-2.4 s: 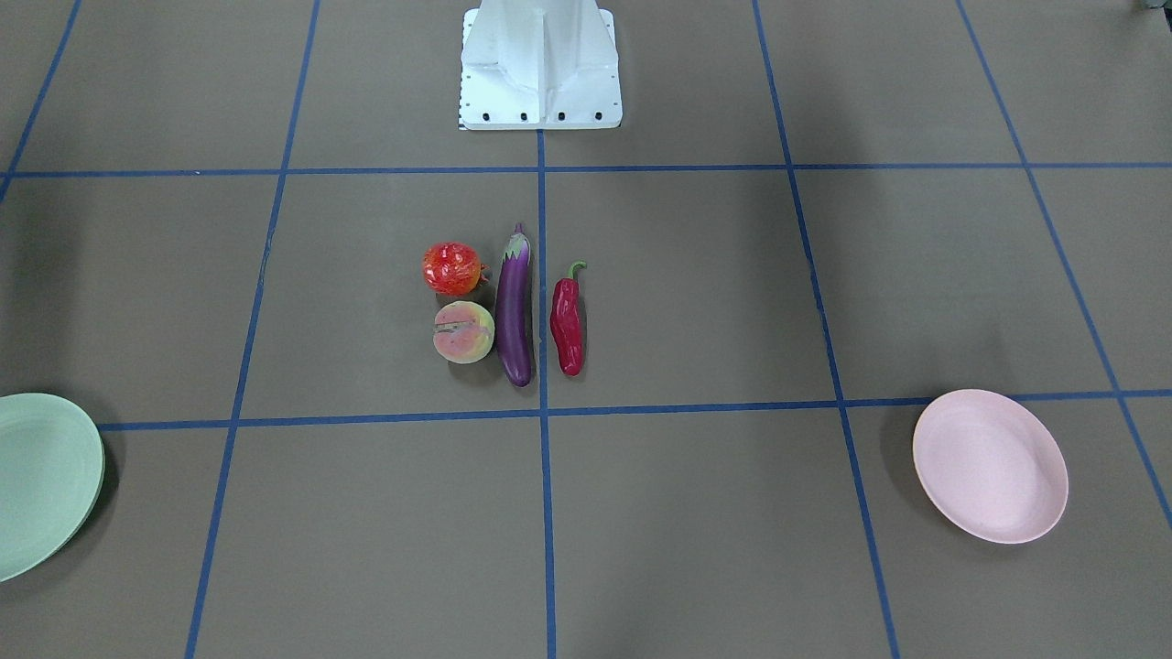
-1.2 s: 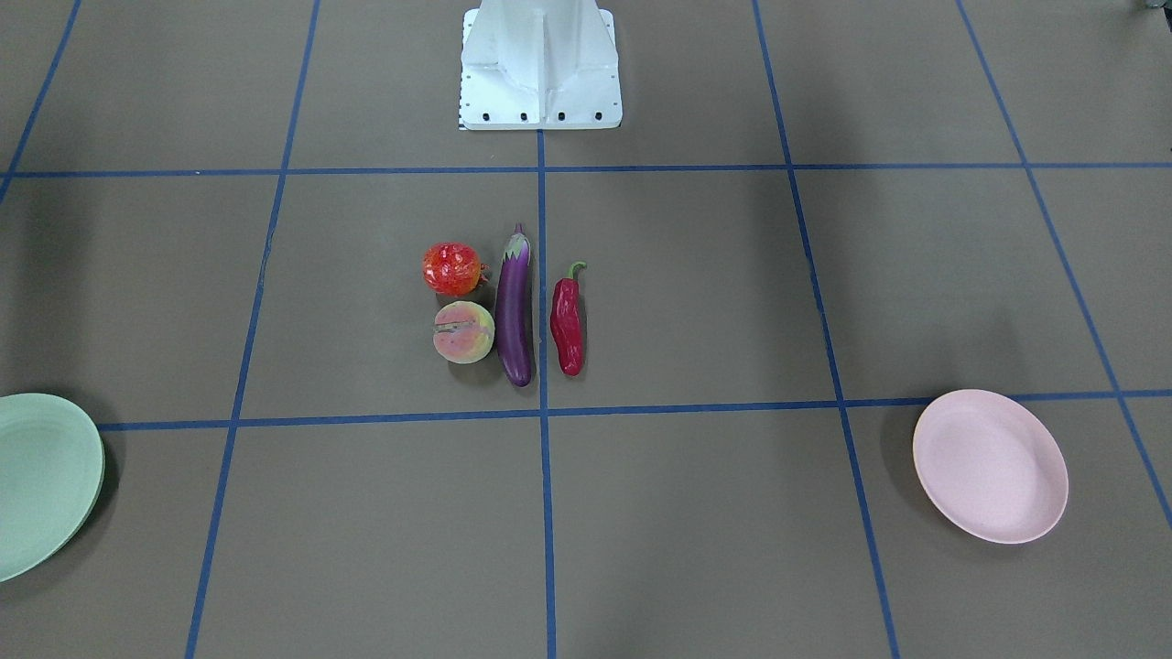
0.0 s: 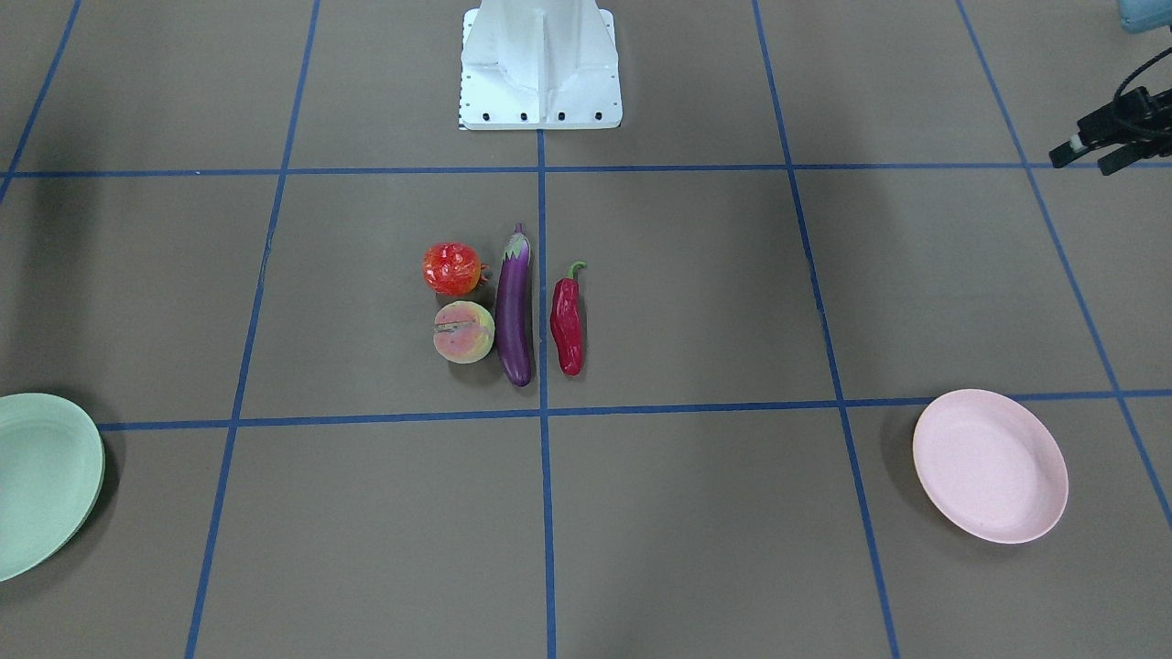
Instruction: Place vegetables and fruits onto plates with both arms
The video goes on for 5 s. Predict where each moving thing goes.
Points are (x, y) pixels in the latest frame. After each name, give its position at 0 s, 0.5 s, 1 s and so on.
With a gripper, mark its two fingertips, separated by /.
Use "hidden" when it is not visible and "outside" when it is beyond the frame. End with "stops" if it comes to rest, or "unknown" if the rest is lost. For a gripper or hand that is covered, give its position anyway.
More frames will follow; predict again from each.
red chili pepper: (568, 324) (568, 324) (568, 324) (568, 324) (568, 324) (568, 324) (652, 346) (795, 384) (886, 414) (937, 438) (988, 461)
robot's left gripper: (1100, 170)/(1055, 162) (930, 197)/(873, 193) (743, 236)/(680, 232) (645, 263)/(582, 258) (607, 295)/(550, 289) (584, 299)/(547, 295) (573, 301)/(551, 300) (726, 332)/(705, 335) (961, 403)/(944, 414) (1029, 427)/(1008, 444) (1044, 420)/(1000, 457)
robot's right gripper: outside (16, 237)/outside (124, 239)/(75, 259) (221, 261)/(168, 275) (292, 267)/(237, 279) (313, 265)/(257, 276) (349, 268)/(292, 277) (412, 269)/(354, 275) (462, 259)/(406, 262) (483, 254)/(427, 257) (480, 263)/(424, 262)

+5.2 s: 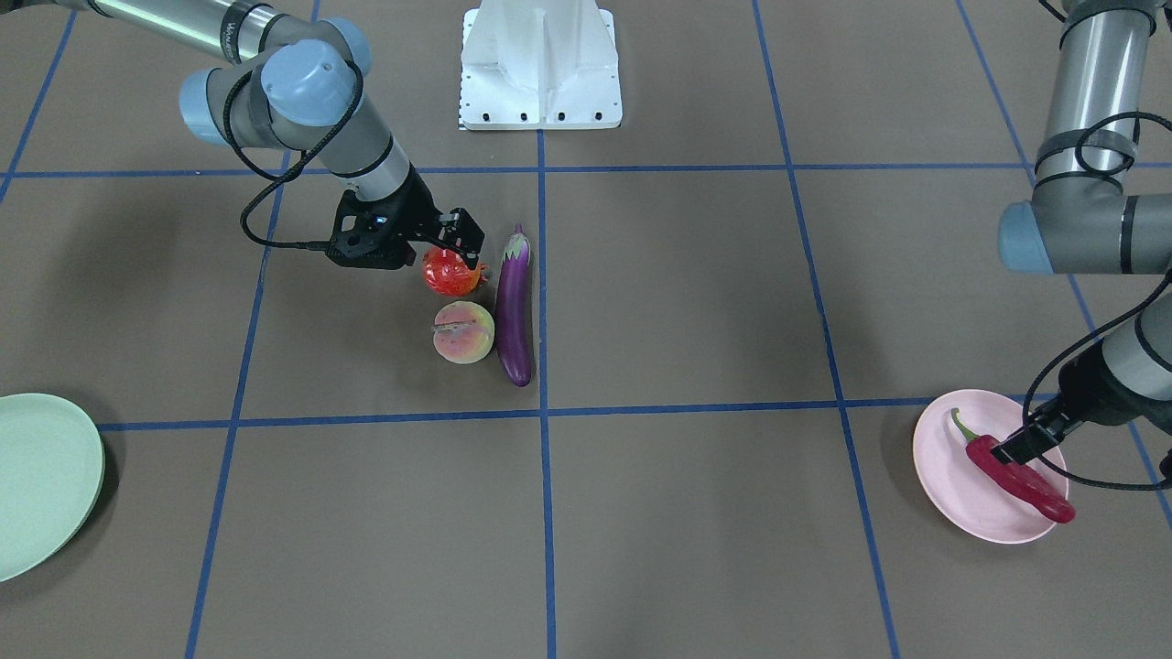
red pomegranate: (452, 269) (449, 269) (404, 291) (265, 364) (126, 436) (18, 488) (2, 484) (0, 482) (16, 490) (34, 499) (42, 503)
purple eggplant: (515, 309) (515, 309) (515, 309) (515, 309) (515, 309) (515, 309) (515, 309) (515, 309) (589, 337) (672, 367) (769, 406)
robot's left gripper: (1043, 419)/(1000, 456) (1030, 415)/(988, 453) (860, 375)/(816, 409) (667, 317)/(612, 336) (597, 290)/(541, 295) (555, 312)/(498, 316) (550, 317)/(494, 321) (535, 308)/(491, 310) (523, 302)/(496, 304) (588, 327)/(561, 332) (825, 407)/(806, 426)
robot's right gripper: (476, 268)/(419, 265) (478, 272)/(423, 268) (474, 275)/(427, 271) (388, 334)/(337, 325) (184, 454)/(132, 437) (38, 507)/outside (12, 500)/outside (9, 487)/outside (33, 489)/outside (241, 437)/(180, 425) (380, 379)/(326, 370)

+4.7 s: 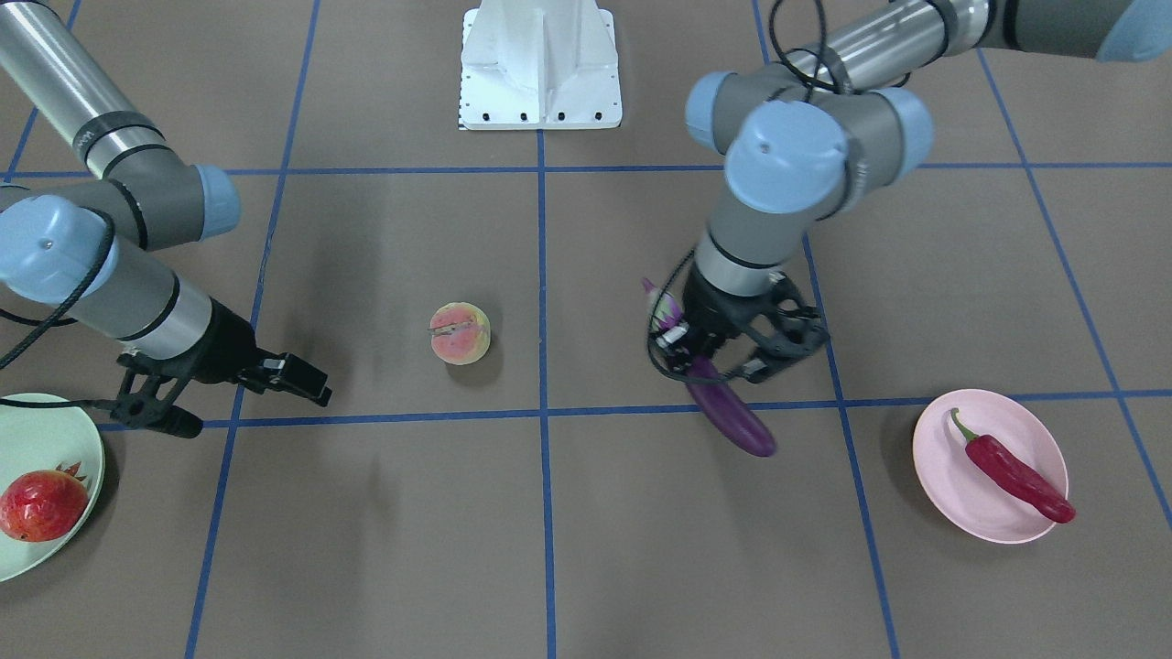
purple eggplant: (710, 381) (820, 428) (929, 475) (969, 492) stops
pink-yellow peach: (460, 333) (460, 333) (460, 333) (460, 333) (460, 333) (460, 333) (462, 334) (459, 338) (443, 350) (263, 408) hidden
robot's left gripper: (691, 360)/(666, 371) (898, 438)/(883, 460) (968, 475)/(955, 499) (986, 457)/(954, 513) (965, 448)/(933, 503) (961, 447)/(930, 502) (959, 446)/(927, 502) (957, 446)/(925, 501) (952, 444)/(921, 500) (934, 434)/(902, 489) (902, 420)/(869, 474)
robot's right gripper: (328, 404)/(271, 393) (402, 364)/(348, 356) (411, 345)/(357, 340) (413, 340)/(358, 335) (439, 340)/(388, 329) (467, 339)/(421, 321) (479, 341)/(434, 322) (485, 344)/(444, 325) (469, 357)/(432, 338) (313, 426)/(267, 407) (87, 459)/(29, 444)

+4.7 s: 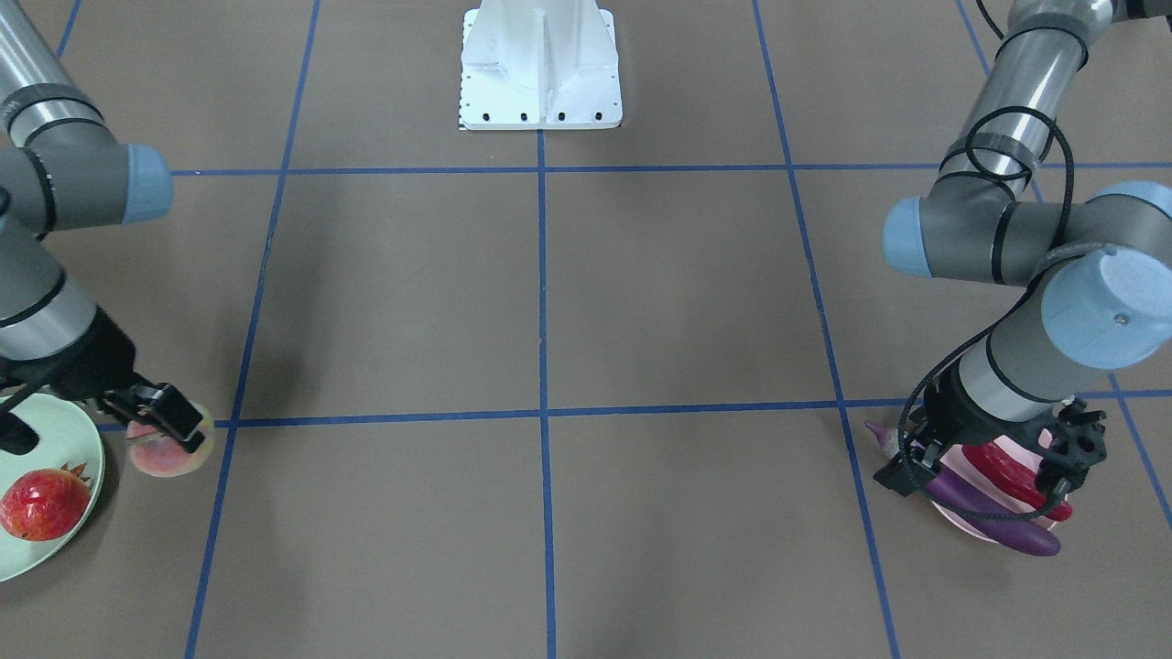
robot's left gripper: (918, 426)/(885, 480) (893, 417)/(860, 470) (880, 412)/(846, 465) (874, 410)/(841, 462) (881, 395)/(842, 441) (990, 334)/(932, 352) (1075, 292)/(1013, 297) (1138, 246)/(1077, 245) (1145, 237)/(1085, 238) (1164, 234)/(1104, 241) outside/(1155, 219)
robot's right gripper: (209, 448)/(158, 431) (3, 466)/outside outside outside outside outside outside outside outside outside outside

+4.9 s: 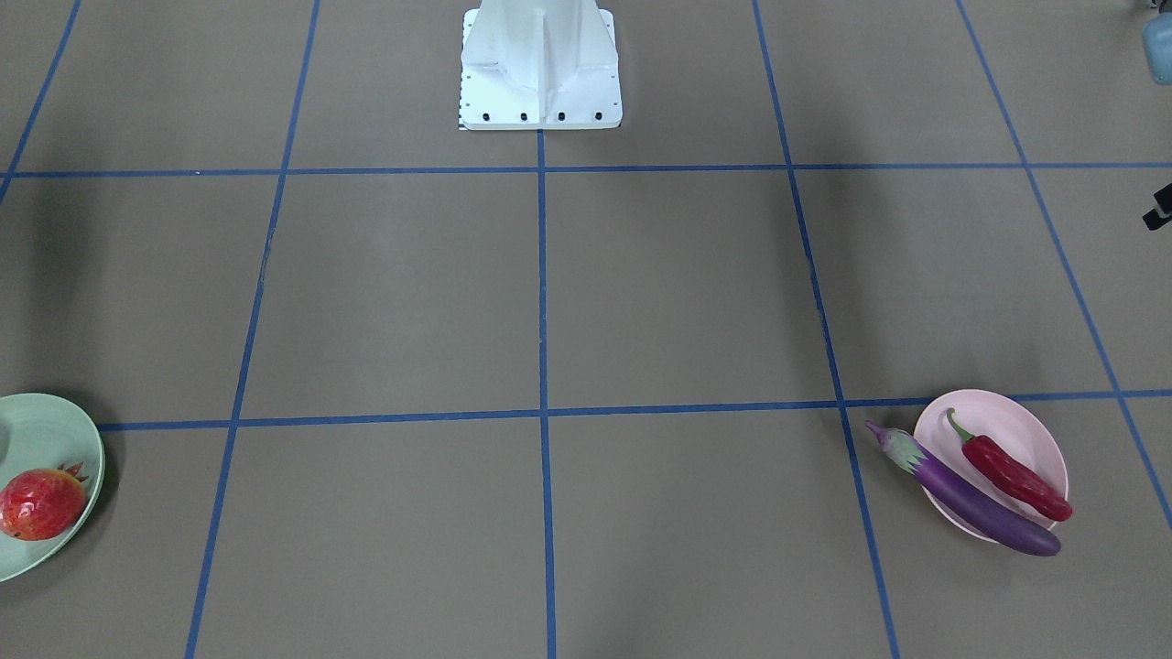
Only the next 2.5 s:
robot's left gripper: outside/(1150, 224) outside/(1161, 208) outside/(1162, 210) outside/(1163, 211) outside/(1162, 200) outside/(1155, 161)

